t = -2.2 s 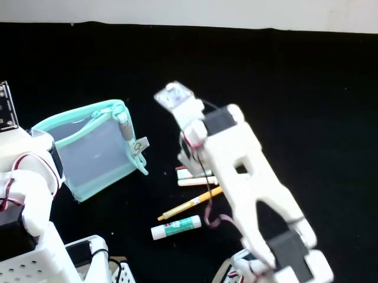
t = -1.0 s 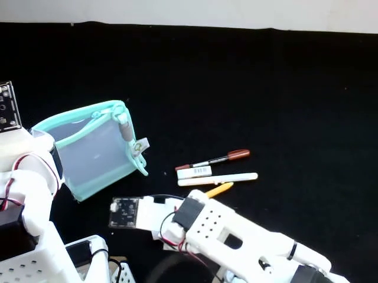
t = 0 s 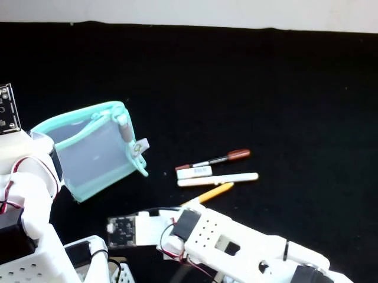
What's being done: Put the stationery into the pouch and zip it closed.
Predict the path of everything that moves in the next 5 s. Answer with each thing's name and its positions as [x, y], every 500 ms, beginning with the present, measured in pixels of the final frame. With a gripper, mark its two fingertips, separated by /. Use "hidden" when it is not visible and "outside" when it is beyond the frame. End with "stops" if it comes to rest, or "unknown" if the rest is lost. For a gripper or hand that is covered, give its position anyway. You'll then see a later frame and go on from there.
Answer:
green and white glue stick: hidden hidden hidden [156, 158] [129, 117] [93, 91] [63, 88] [60, 105] [71, 114] [75, 146] [76, 185]
right gripper: [170, 239]/[168, 220] [168, 235]/[166, 221] [162, 211]/[165, 198] [144, 160]/[157, 149] [113, 118]/[134, 109] [75, 90]/[99, 82] [45, 88]/[68, 78] [43, 106]/[65, 96] [55, 116]/[79, 104] [91, 110]/[119, 96] [133, 100]/[164, 83]

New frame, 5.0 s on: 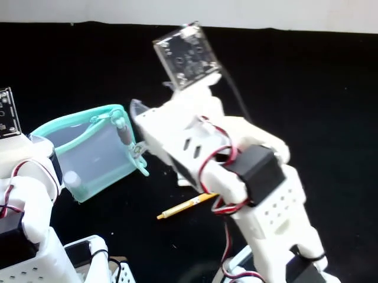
pale blue eraser: [194, 173] [194, 173] [194, 173] [194, 173] hidden hidden hidden [181, 128] [171, 82] [146, 49] [73, 35]
red and black marker: hidden [213, 161] [213, 161] [213, 161] [213, 160] hidden hidden hidden [181, 84] [159, 64] [96, 50]
right gripper: [133, 100]/[164, 83] [174, 124]/[201, 108] [182, 159]/[200, 143] [186, 180]/[197, 162] [186, 182]/[195, 160] [188, 180]/[194, 163] [184, 165]/[193, 152] [174, 137]/[186, 125] [158, 79]/[179, 71] [131, 44]/[155, 35] [51, 28]/[83, 14]

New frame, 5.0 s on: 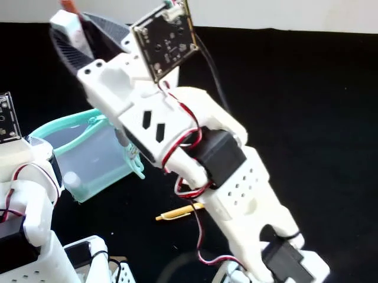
mint green mesh pouch: [88, 152] [88, 152] [88, 152] [88, 152] [83, 147] [80, 145] [79, 144] [81, 146] [83, 147] stops
pale blue eraser: [73, 35] [11, 59] [15, 80] [49, 81] [45, 97] [39, 108] [46, 115] hidden [87, 180] stops
red and black marker: [96, 50] [41, 71] [43, 90] [71, 94] [66, 110] [61, 121] [66, 127] hidden [105, 158] stops
left gripper: [25, 139]/[30, 137] [24, 139]/[28, 137] [25, 139]/[29, 137] [27, 138]/[31, 136] [20, 139]/[24, 137] [17, 139]/[22, 137] [19, 139]/[24, 137] stops
right gripper: [51, 28]/[83, 14] [0, 65]/[14, 32] [0, 84]/[20, 61] [32, 81]/[57, 68] [28, 99]/[52, 86] [24, 110]/[46, 97] [31, 116]/[53, 104] [51, 103]/[78, 88] [86, 88]/[115, 73] [133, 104]/[160, 91] [157, 154]/[177, 136]

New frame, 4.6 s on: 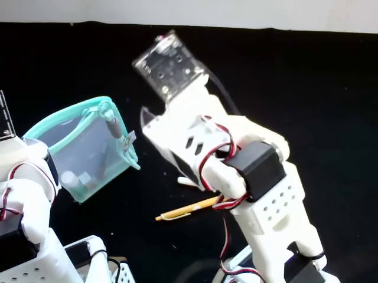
yellow pen: [197, 206] [197, 206] [197, 206] [197, 206] [197, 206] [197, 206] [197, 205] [193, 190] [182, 154] [170, 113] [136, 88]
right gripper: [143, 108]/[169, 94] [160, 166]/[178, 147] [171, 197]/[180, 176] [175, 219]/[175, 198] [176, 222]/[174, 205] [177, 219]/[174, 208] [173, 211]/[172, 202] [164, 186]/[169, 178] [155, 141]/[165, 134] [146, 90]/[161, 85] [105, 59]/[124, 50]

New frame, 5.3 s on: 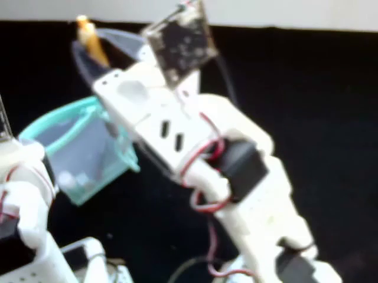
yellow pen: [112, 75] [92, 86] [72, 97] [52, 108] [75, 151] [83, 174] stops
right gripper: [75, 42]/[96, 31] [56, 59]/[75, 48] [36, 75]/[54, 64] [17, 91]/[33, 80] [37, 106]/[55, 91] [43, 95]/[68, 78] [123, 67]/[151, 55] [170, 50]/[198, 42] [175, 97]/[198, 86] [185, 140]/[203, 129] [200, 171]/[214, 157]

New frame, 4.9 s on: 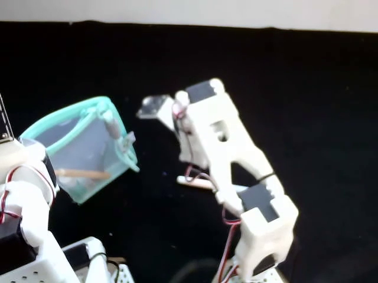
white pen: [218, 186] [218, 186] [218, 186] [217, 189] [211, 164] [185, 134] [150, 108] [132, 94] [132, 94] hidden hidden
right gripper: [200, 169]/[214, 155] [199, 185]/[210, 168] [199, 187]/[204, 176] [199, 185]/[204, 177] [195, 148]/[202, 142] [178, 113]/[187, 108] [156, 89]/[167, 83] [139, 78]/[152, 72] [128, 83]/[145, 76] [127, 89]/[142, 84] [127, 96]/[140, 92]

